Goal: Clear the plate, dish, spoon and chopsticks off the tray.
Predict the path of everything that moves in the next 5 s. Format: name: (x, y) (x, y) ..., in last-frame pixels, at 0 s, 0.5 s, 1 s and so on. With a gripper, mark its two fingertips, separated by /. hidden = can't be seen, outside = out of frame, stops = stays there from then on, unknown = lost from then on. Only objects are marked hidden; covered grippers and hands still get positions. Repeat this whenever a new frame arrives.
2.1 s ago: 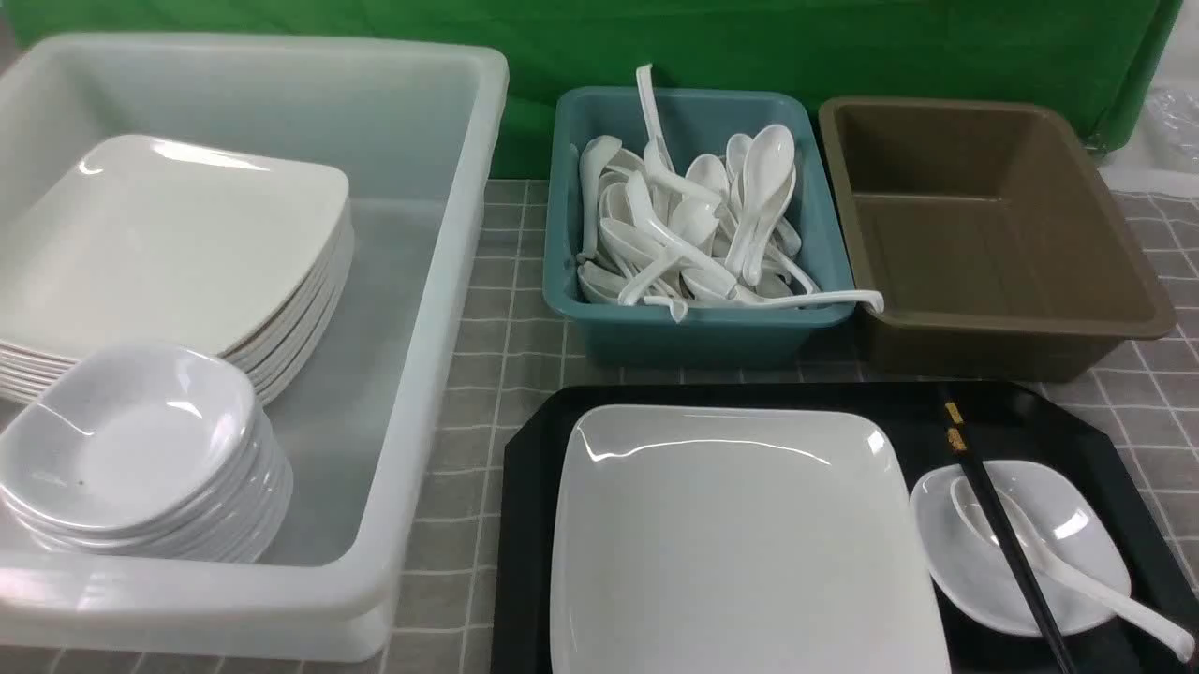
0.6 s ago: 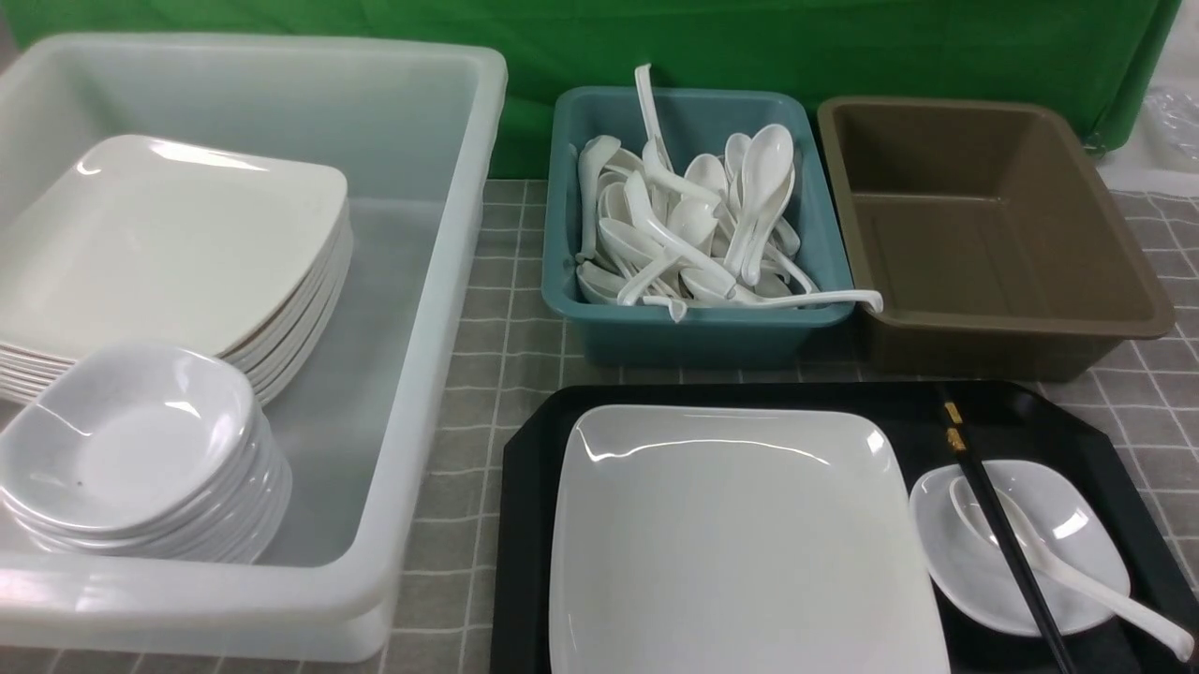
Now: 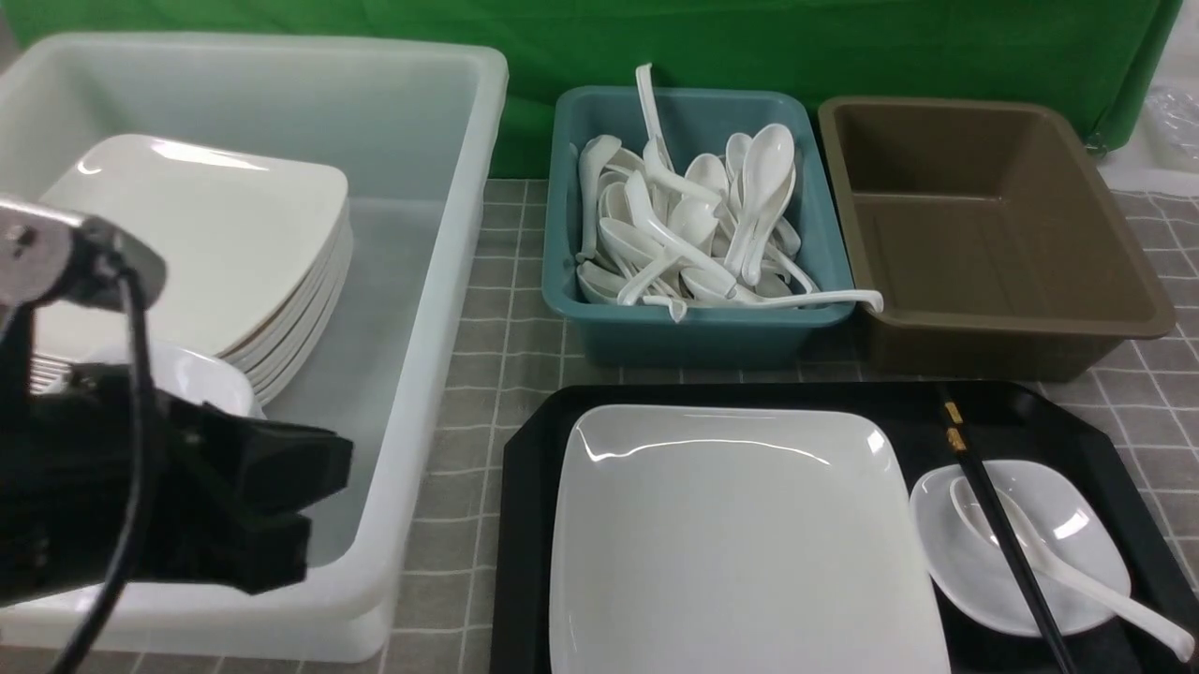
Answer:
black chopstick with gold band: (1012, 537) (1012, 537) (1012, 537) (1012, 537) (1012, 537) (1012, 537) (1018, 534) (1022, 405) (1020, 167) (1008, 159) (994, 209)
black chopstick with gold band: (1014, 556) (1014, 556) (1014, 556) (1014, 556) (1014, 556) (1014, 556) (1021, 552) (1023, 421) (1015, 183) (985, 174) (950, 224)
robot's left gripper: (330, 455)/(333, 456) (373, 459)/(376, 462) (393, 439)/(396, 442) (341, 442)/(344, 446) (344, 456)/(347, 460) (344, 455)/(347, 459) (344, 455)/(347, 459) (344, 455)/(347, 460) (321, 323)/(324, 327) (321, 323)/(324, 327) (328, 348)/(332, 352)
robot's right gripper: outside outside (1176, 533)/outside (1011, 527)/(1067, 518) (983, 541)/(1039, 532) (972, 552)/(1019, 544) (987, 552)/(1006, 548) (1012, 535)/(1029, 530) (1004, 87)/(1023, 87) (961, 147)/(1014, 148) (1056, 521)/(1125, 511)

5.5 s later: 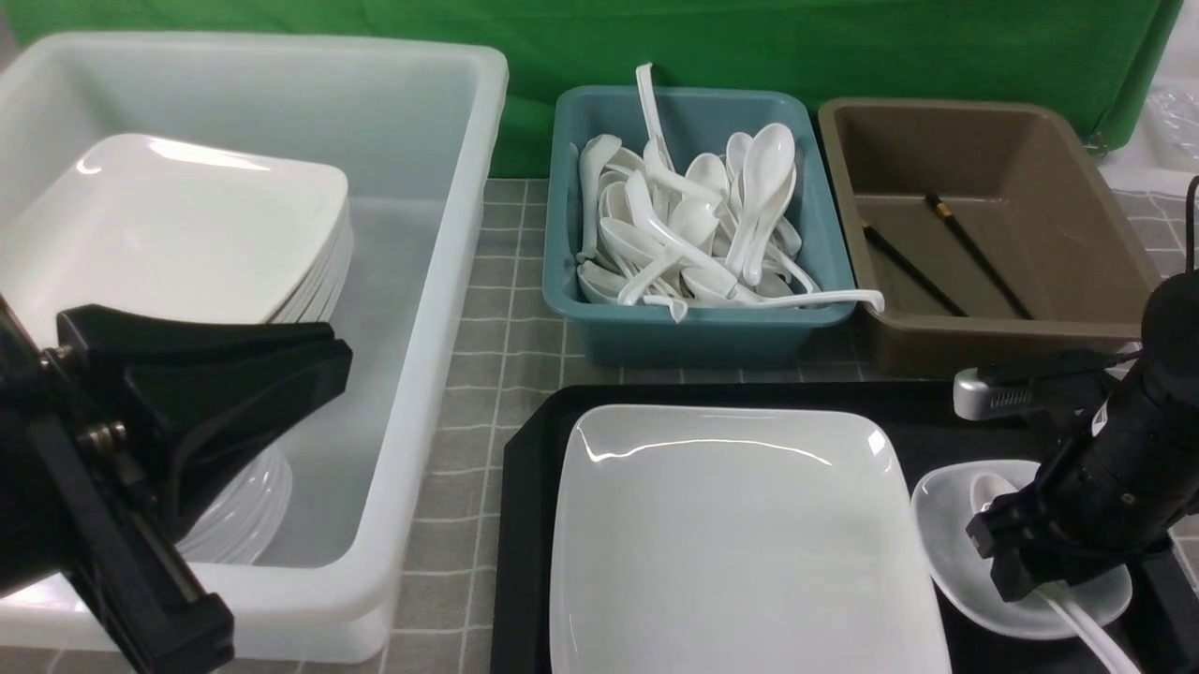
white soup spoon: (1049, 567) (1051, 552) (854, 120) (768, 188) (751, 202) (751, 202) (751, 202) hidden (751, 202) (751, 202) hidden
small white dish: (1019, 547) (1015, 535) (1015, 535) (1015, 535) (1015, 535) (1017, 534) (979, 482) (662, 319) (124, 434) stops
robot's left gripper: (330, 355)/(334, 359) (332, 359)/(335, 363) (325, 349)/(328, 353) (321, 356)/(325, 360) (325, 360)/(328, 364) (331, 369)/(334, 373) (335, 386)/(338, 391) outside outside outside outside
robot's right gripper: (1006, 582)/(1070, 570) (1009, 558)/(1047, 546) (816, 126)/(855, 122) (744, 159)/(799, 145) (1004, 578)/(1047, 539) (974, 631)/(1004, 573) (989, 613)/(1001, 586) (553, 285)/(560, 271) (95, 411)/(99, 397) (165, 519)/(188, 412) (455, 326)/(465, 310)

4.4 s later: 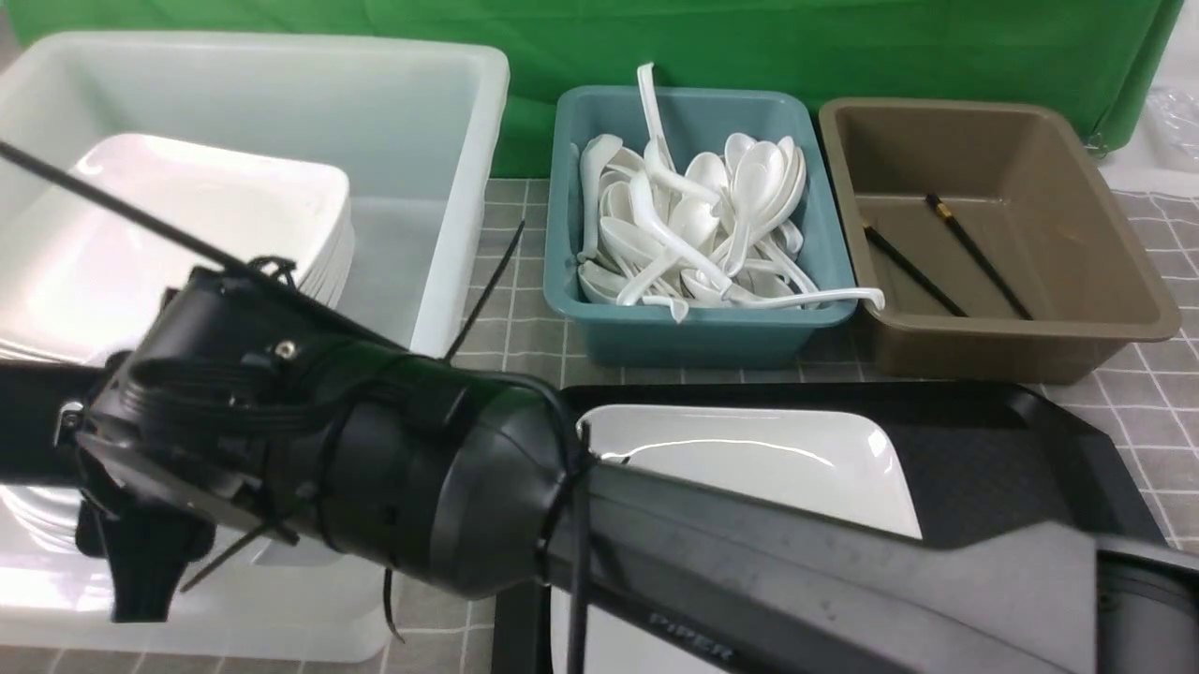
large white square plate: (744, 552) (744, 552) (744, 552) (744, 552) (746, 549) (751, 539) (740, 569) (591, 448) (359, 208) (238, 140) (191, 185)
robot's left gripper: outside outside (394, 567)/(396, 572) outside outside (628, 661)/outside outside outside (297, 352)/(300, 362) (220, 228)/(223, 235) (150, 232)/(152, 238)
robot's right gripper: (135, 507)/(152, 423) (348, 338)/(369, 302) (1045, 583)/(1054, 569) outside outside outside outside outside (1174, 488)/(1178, 482) (1005, 437)/(1010, 431) (1025, 478)/(1029, 472)

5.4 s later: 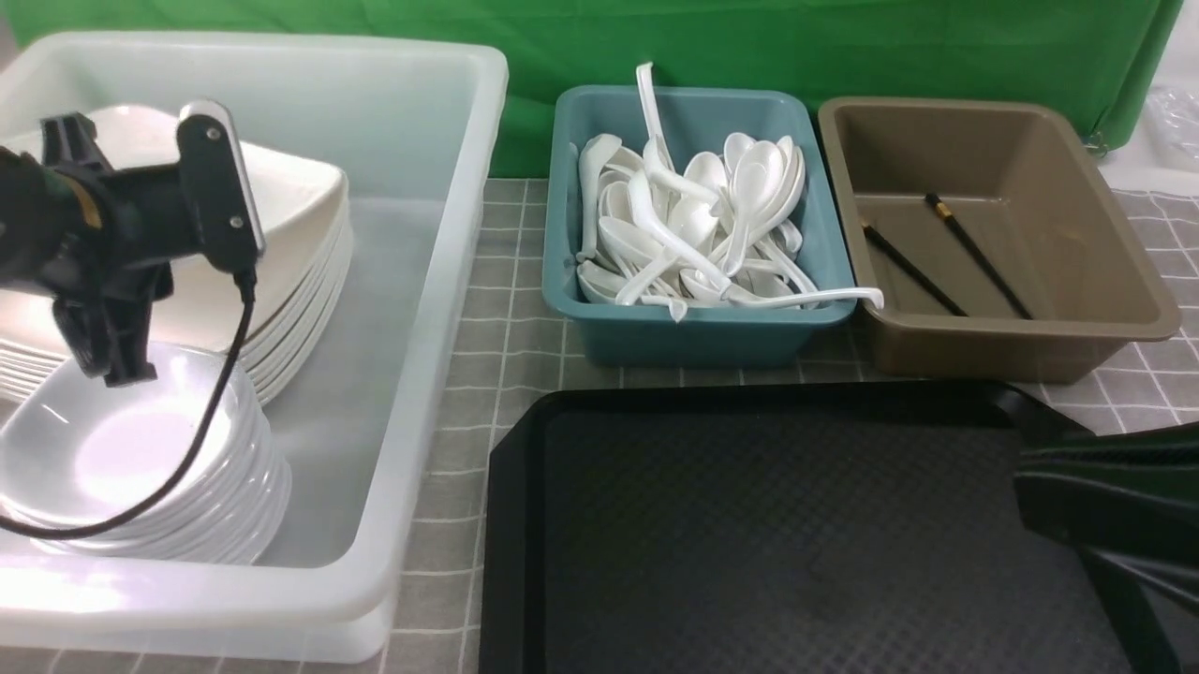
robot's left gripper: (166, 269)/(167, 273) (160, 241)/(175, 297) (125, 186)/(189, 265) (18, 257)/(20, 258) outside stops
robot's right gripper: (1025, 481)/(1030, 474) (1022, 483)/(1026, 475) (1017, 476)/(1022, 468) (1017, 480)/(1025, 468) (1014, 475)/(1022, 463) (1014, 478)/(1024, 464) (1056, 415)/(1064, 406) outside outside stops

